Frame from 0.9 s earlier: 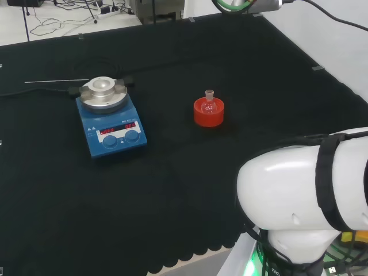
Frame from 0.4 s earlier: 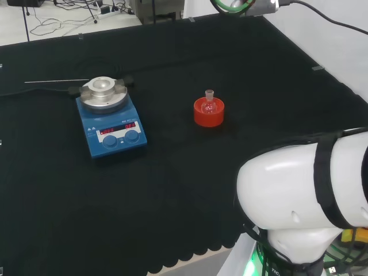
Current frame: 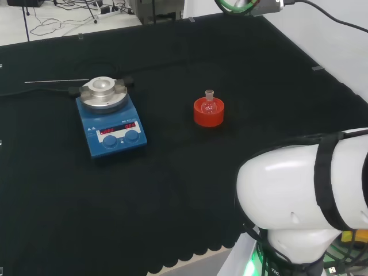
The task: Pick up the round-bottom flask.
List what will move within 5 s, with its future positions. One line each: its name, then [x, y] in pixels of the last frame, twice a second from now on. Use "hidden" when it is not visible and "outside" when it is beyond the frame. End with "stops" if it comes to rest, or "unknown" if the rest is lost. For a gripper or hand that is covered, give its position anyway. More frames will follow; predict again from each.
robot's hand: outside outside [214, 13] [215, 37] [219, 56] [227, 59] [210, 84] [210, 86] [209, 89] [210, 91] [208, 93]

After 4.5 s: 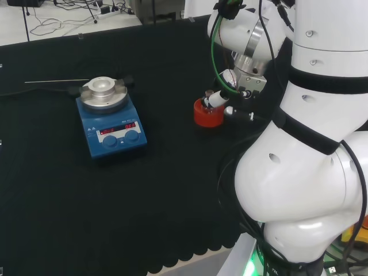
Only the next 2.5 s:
small round-bottom glass flask: [209, 104] [209, 104] [209, 104] [209, 103] [208, 99] [206, 89]
robot's hand: [210, 91] [208, 93] [209, 94] [210, 93] [209, 91] [206, 82]

